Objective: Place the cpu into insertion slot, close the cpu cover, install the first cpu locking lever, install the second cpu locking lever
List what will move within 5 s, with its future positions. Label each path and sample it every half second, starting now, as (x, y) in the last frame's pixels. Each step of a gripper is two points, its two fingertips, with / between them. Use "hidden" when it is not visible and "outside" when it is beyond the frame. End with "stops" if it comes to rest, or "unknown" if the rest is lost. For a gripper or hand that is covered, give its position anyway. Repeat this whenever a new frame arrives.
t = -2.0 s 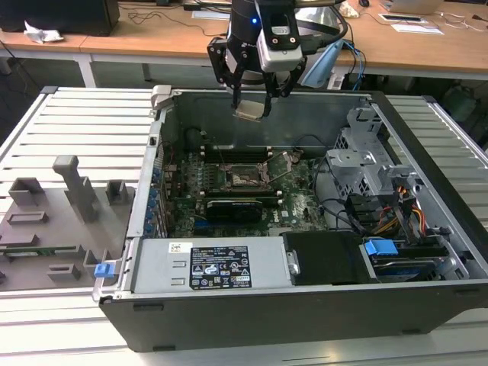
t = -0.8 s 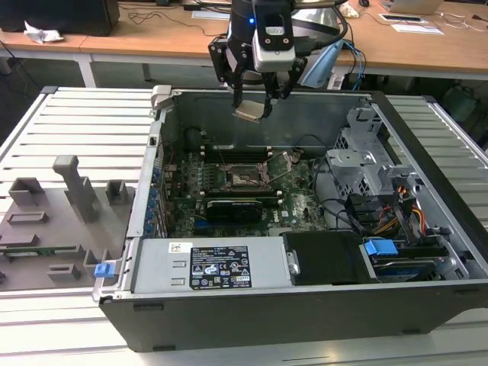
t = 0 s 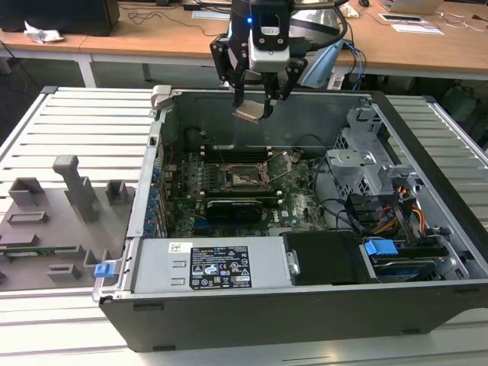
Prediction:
square silver CPU: (250, 111) (250, 112) (251, 113) (251, 113) (251, 114) (252, 116) (252, 119) (252, 121) (252, 124) stops
gripper: (265, 117)/(241, 109) (265, 118)/(241, 109) (265, 118)/(242, 109) (265, 120)/(243, 110) (265, 123)/(245, 111) (265, 125)/(247, 112) (264, 129)/(247, 116) (264, 132)/(247, 119) (264, 135)/(247, 122) stops

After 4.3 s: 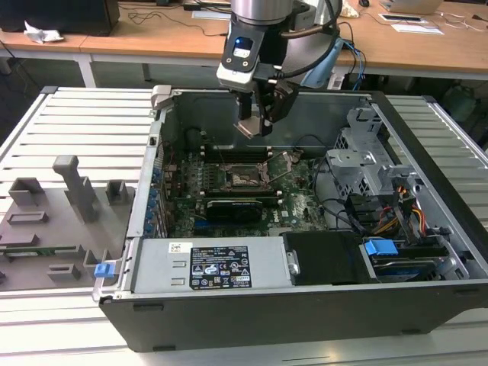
square silver CPU: (252, 126) (252, 127) (252, 128) (252, 128) (252, 129) (251, 130) (251, 131) (251, 132) (251, 133) (250, 135) (250, 137)
gripper: (264, 136)/(247, 123) (263, 137)/(247, 124) (263, 138)/(247, 124) (263, 139)/(247, 125) (263, 139)/(248, 125) (262, 140)/(248, 126) (262, 141)/(249, 127) (262, 142)/(249, 127) (261, 143)/(248, 128) (261, 145)/(248, 130) (260, 147)/(247, 132)

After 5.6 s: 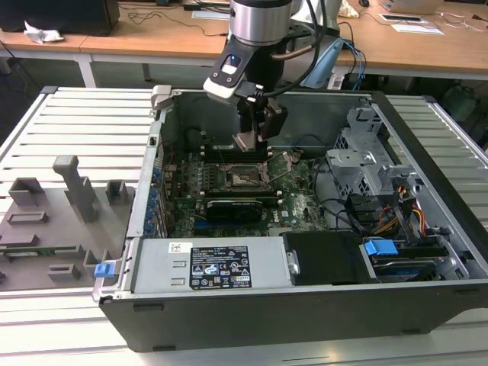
square silver CPU: (249, 140) (248, 142) (247, 143) (247, 145) (247, 146) (247, 147) (247, 150) (247, 153) (246, 155) stops
gripper: (259, 151)/(247, 136) (258, 153)/(248, 137) (257, 154)/(249, 138) (257, 155)/(250, 139) (256, 156)/(250, 140) (255, 159)/(251, 142) (254, 164)/(251, 148) (253, 167)/(250, 151) stops

